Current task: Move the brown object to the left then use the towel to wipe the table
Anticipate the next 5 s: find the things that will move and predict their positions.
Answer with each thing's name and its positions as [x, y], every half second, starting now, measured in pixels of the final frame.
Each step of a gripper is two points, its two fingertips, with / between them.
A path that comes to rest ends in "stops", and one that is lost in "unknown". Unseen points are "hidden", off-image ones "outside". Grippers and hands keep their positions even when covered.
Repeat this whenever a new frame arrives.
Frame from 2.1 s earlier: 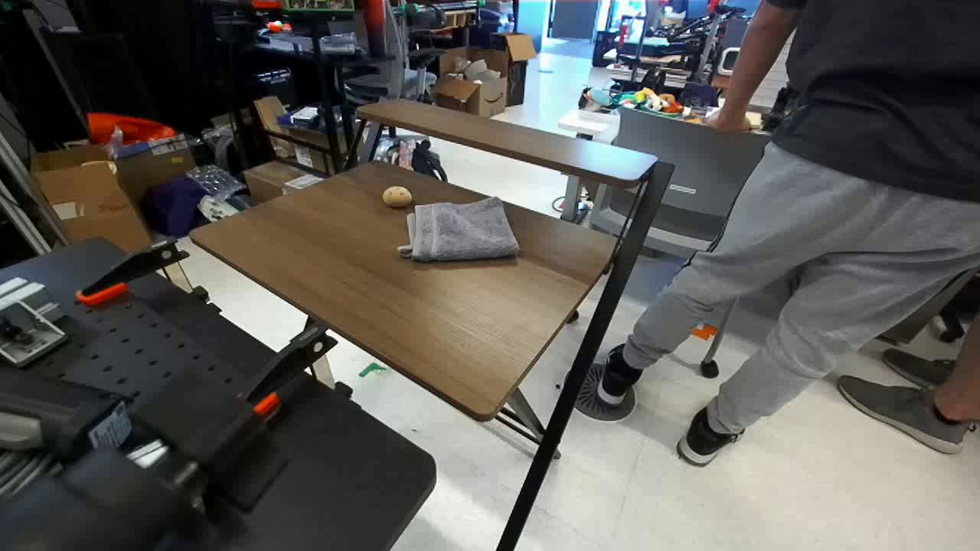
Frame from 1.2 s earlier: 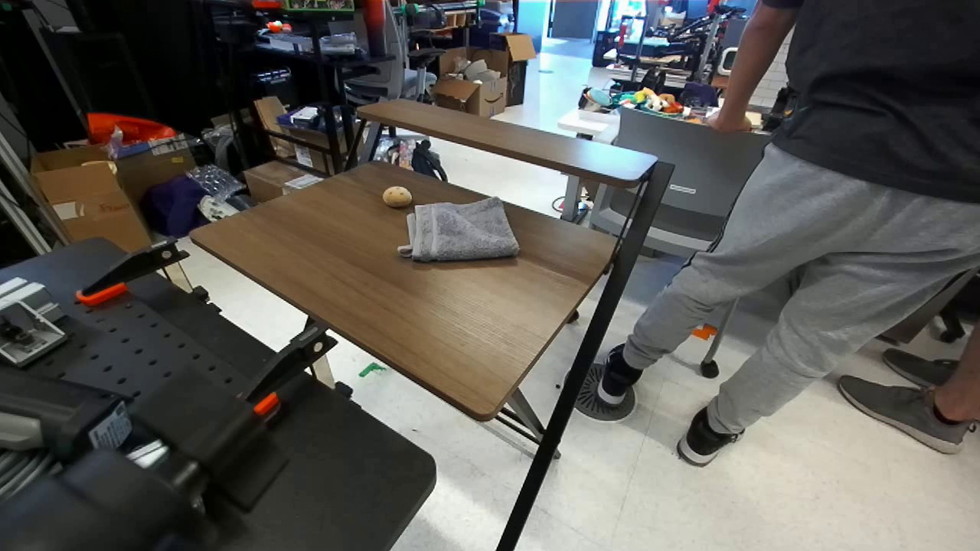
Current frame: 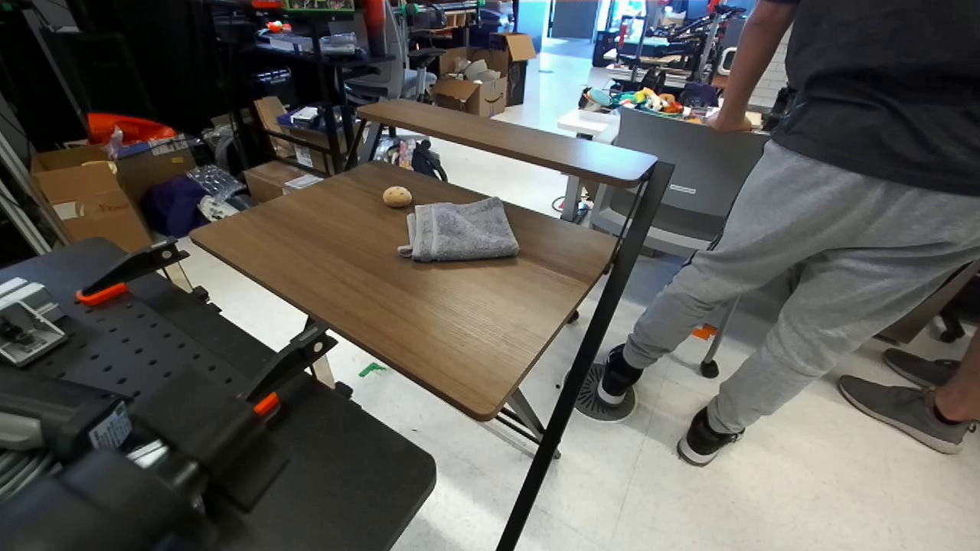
gripper: outside outside [348, 37]/[319, 35] [400, 147]/[380, 141] [436, 146]/[394, 142] [429, 167]/[372, 160] [423, 164]/[365, 157] [405, 162]/[353, 153] [406, 160]/[362, 150] [402, 171]/[361, 161] [421, 179]/[382, 171]

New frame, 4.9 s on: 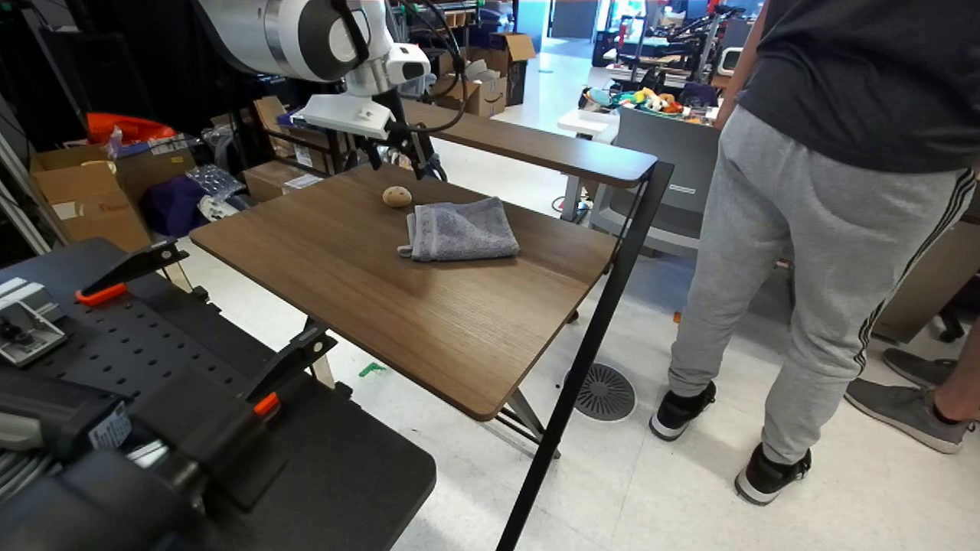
brown potato: [397, 196] [397, 196] [401, 192] [406, 189] [418, 189] [470, 217] [523, 245] [559, 251] [558, 247] [537, 243] [538, 236]
gripper: [421, 177]/[382, 169] [416, 184]/[381, 174] [417, 207]/[385, 195] [415, 201]/[401, 196] [425, 191]/[420, 189] [485, 205]/[480, 203] [542, 256]/[538, 253] [573, 262]/[569, 259] [574, 264]/[564, 254] [547, 245]/[526, 224] [519, 188]/[495, 170]

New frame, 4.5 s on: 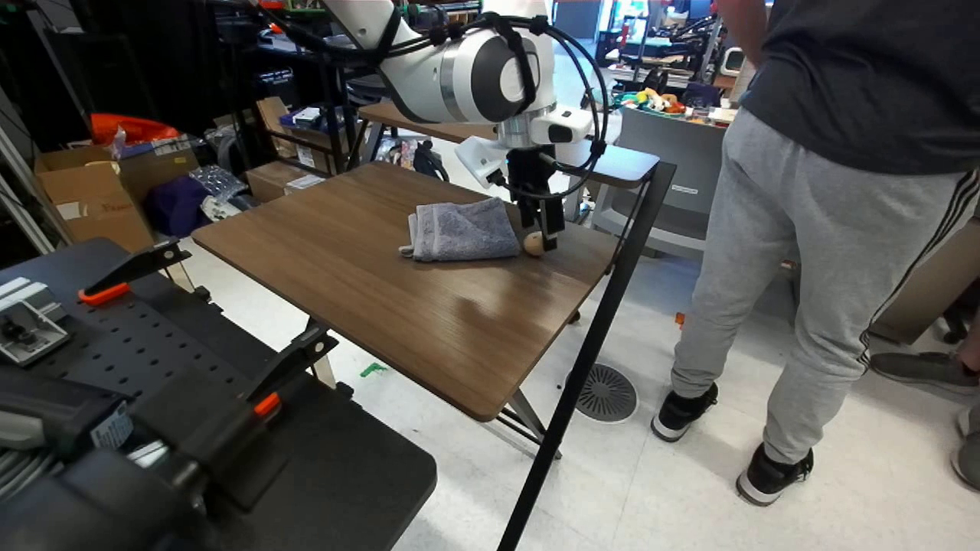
gray folded towel: [461, 231] [461, 231] [461, 231] [461, 231] [453, 228] [433, 221] [446, 214] [458, 208] [426, 205] [355, 207] [334, 228]
gripper: [548, 248]/[528, 228] [521, 191]/[498, 173] [465, 201]/[440, 182] [455, 257]/[432, 237] [454, 257]/[431, 237] [411, 246]/[384, 228] [394, 227]/[370, 211] [458, 237]/[437, 220] [433, 232]/[406, 216] [347, 229]/[312, 214] [340, 258]/[304, 243]

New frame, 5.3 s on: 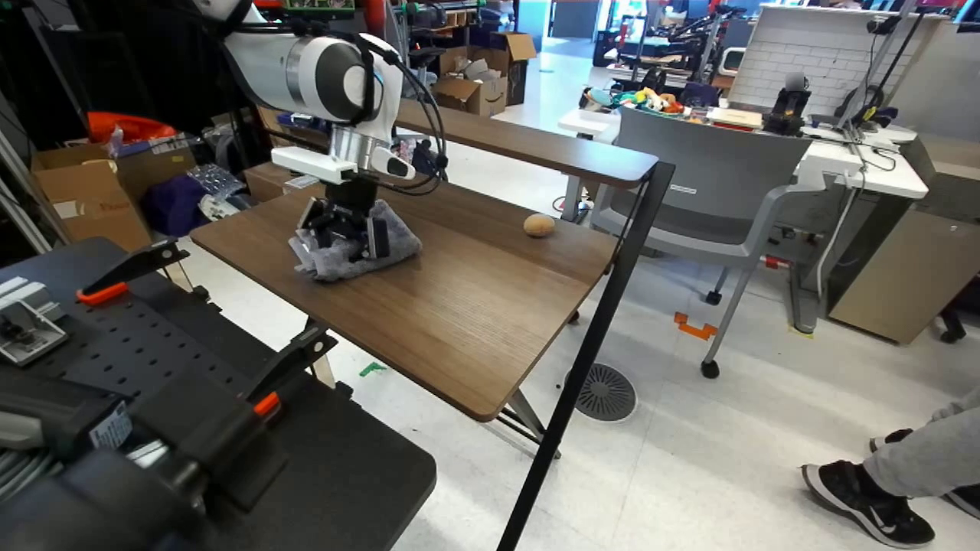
gray folded towel: [355, 243] [378, 275] [400, 271] [455, 299] [471, 312] [419, 279] [337, 234] [355, 230] [372, 227] [424, 220] [404, 204]
gripper: [357, 278]/[321, 263] [377, 307]/[339, 293] [393, 301]/[359, 287] [448, 326]/[420, 309] [463, 343]/[438, 324] [408, 310]/[383, 290] [338, 268]/[309, 248] [284, 257]/[248, 237] [374, 259]/[346, 238] [429, 255]/[407, 231] [391, 227]/[371, 204]

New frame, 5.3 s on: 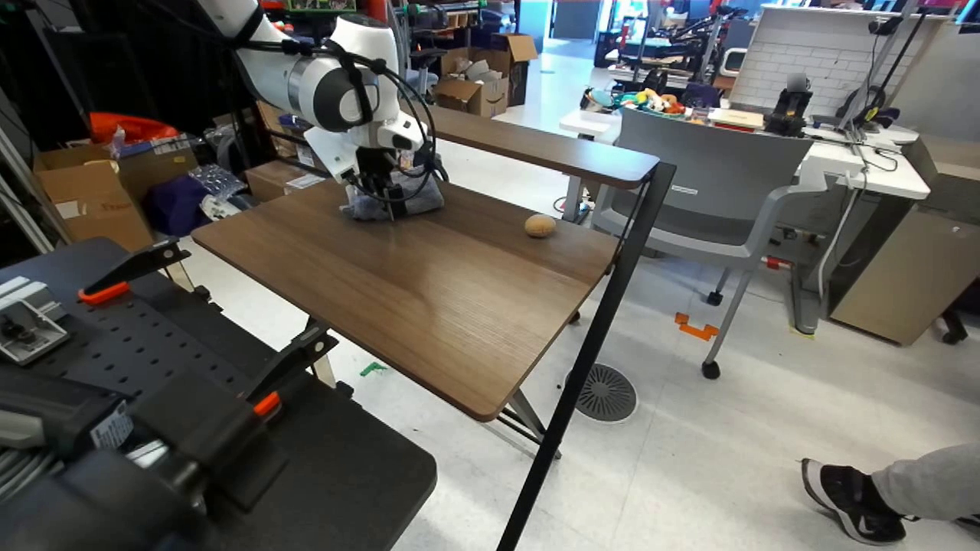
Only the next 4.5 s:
gray folded towel: [392, 196] [463, 218] [430, 219] [376, 220] [379, 259] [419, 315] [452, 337] [461, 312] [462, 270] [404, 236]
gripper: [391, 224]/[372, 201] [458, 250]/[444, 224] [442, 250]/[425, 225] [366, 254]/[343, 228] [364, 294]/[342, 269] [395, 350]/[375, 323] [428, 372]/[402, 345] [481, 352]/[446, 331] [467, 309]/[440, 286] [388, 255]/[364, 226]

